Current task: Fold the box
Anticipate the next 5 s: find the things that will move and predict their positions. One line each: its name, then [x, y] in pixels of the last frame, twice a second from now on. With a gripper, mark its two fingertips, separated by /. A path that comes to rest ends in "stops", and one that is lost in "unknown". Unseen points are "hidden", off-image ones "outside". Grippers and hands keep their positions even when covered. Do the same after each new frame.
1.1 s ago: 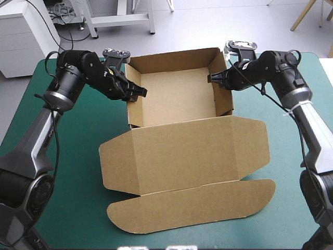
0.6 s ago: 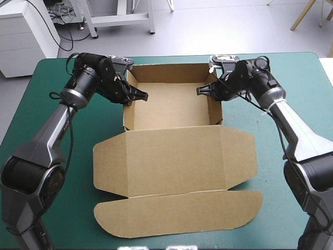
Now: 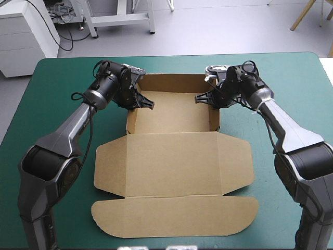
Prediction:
brown cardboard box: [174, 158] [172, 158] [172, 156] [172, 156] [172, 156] [172, 156] [205, 154] [237, 151] [270, 148] stops
left gripper: [136, 109]/[133, 108] [142, 110]/[129, 106] [140, 103]/[127, 99] [115, 95]/[119, 79] [82, 162]/[81, 142] [67, 204]/[71, 182] [66, 205]/[70, 183] [65, 205]/[70, 184] [65, 206]/[70, 185] [64, 205]/[69, 184] [63, 202]/[68, 181]
right gripper: [212, 107]/[216, 107] [206, 110]/[218, 108] [202, 105]/[214, 102] [216, 99]/[219, 84] [214, 99]/[219, 85] [205, 109]/[220, 106] [241, 108]/[253, 106] [278, 106]/[286, 105] [315, 105]/[319, 105] [309, 104]/[320, 103] [304, 89]/[314, 81]

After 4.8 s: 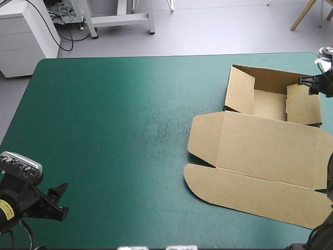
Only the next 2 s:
left gripper: [62, 204]/[67, 183] [63, 199]/[69, 176] [60, 198]/[66, 176] [66, 202]/[64, 183] [77, 209]/[63, 196]
right gripper: [310, 94]/[323, 92] [291, 79]/[297, 62] [271, 120]/[285, 111] [261, 157]/[279, 150] [260, 188]/[277, 180]

